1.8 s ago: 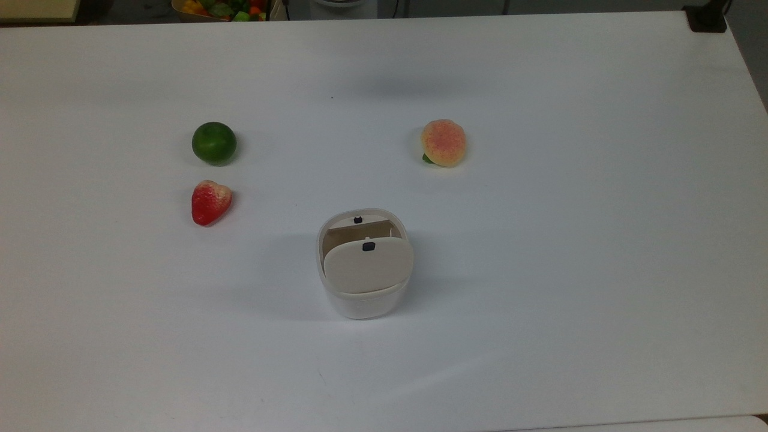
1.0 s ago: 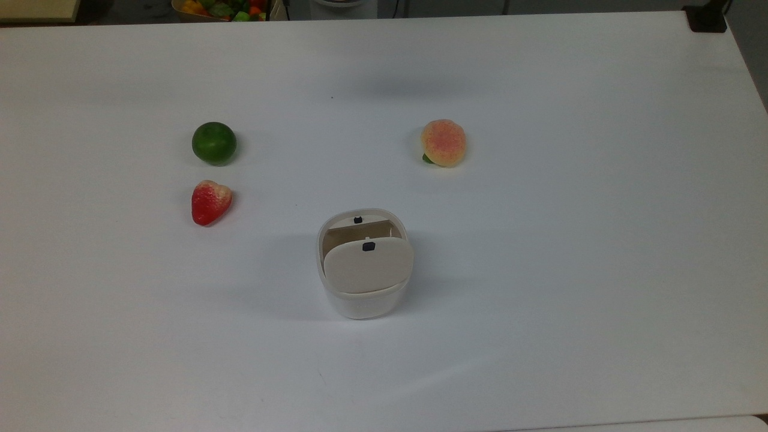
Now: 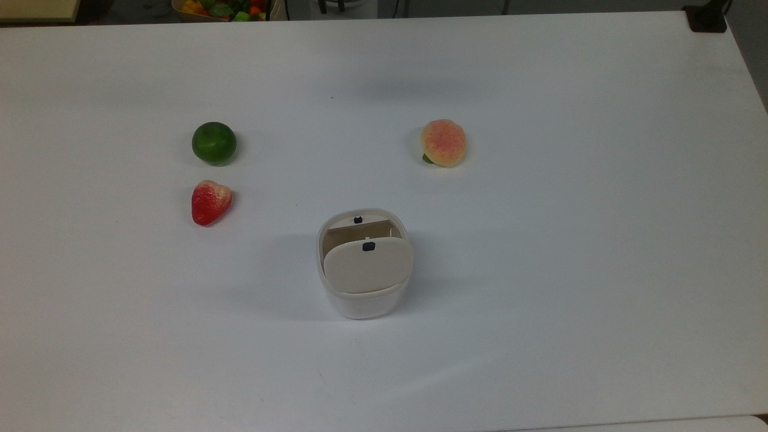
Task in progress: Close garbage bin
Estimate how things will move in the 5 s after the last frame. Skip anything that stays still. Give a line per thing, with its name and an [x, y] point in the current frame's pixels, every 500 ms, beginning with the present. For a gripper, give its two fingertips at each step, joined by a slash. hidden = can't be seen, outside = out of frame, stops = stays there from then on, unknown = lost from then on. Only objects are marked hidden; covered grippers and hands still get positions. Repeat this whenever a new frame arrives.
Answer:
gripper: [325, 11]/[341, 9] [333, 20]/[336, 20] [351, 73]/[352, 73] [357, 133]/[357, 133] [367, 191]/[368, 191] [364, 233]/[364, 233] [360, 260]/[361, 260] [361, 263]/[362, 263] [363, 258]/[364, 258] [368, 246]/[369, 246] [368, 241]/[369, 241]

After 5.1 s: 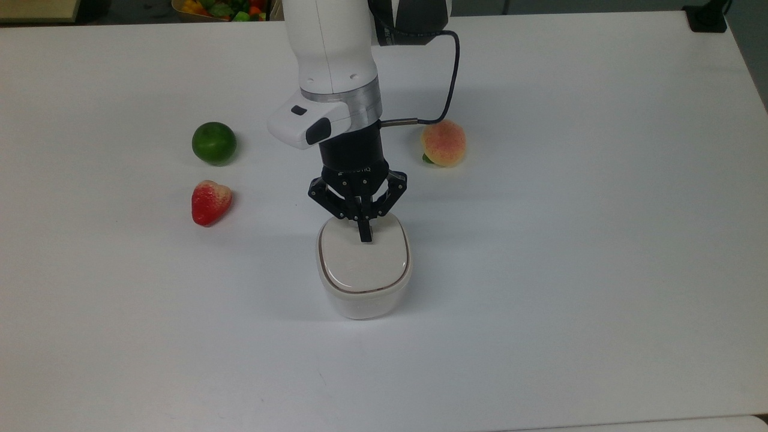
gripper: [368, 240]/[369, 240] [366, 239]/[366, 239] [366, 239]/[366, 239] [365, 238]/[366, 238] [351, 199]/[365, 198] [322, 109]/[388, 104] [305, 2]/outside outside outside [289, 16]/[357, 10] [287, 16]/[356, 10]

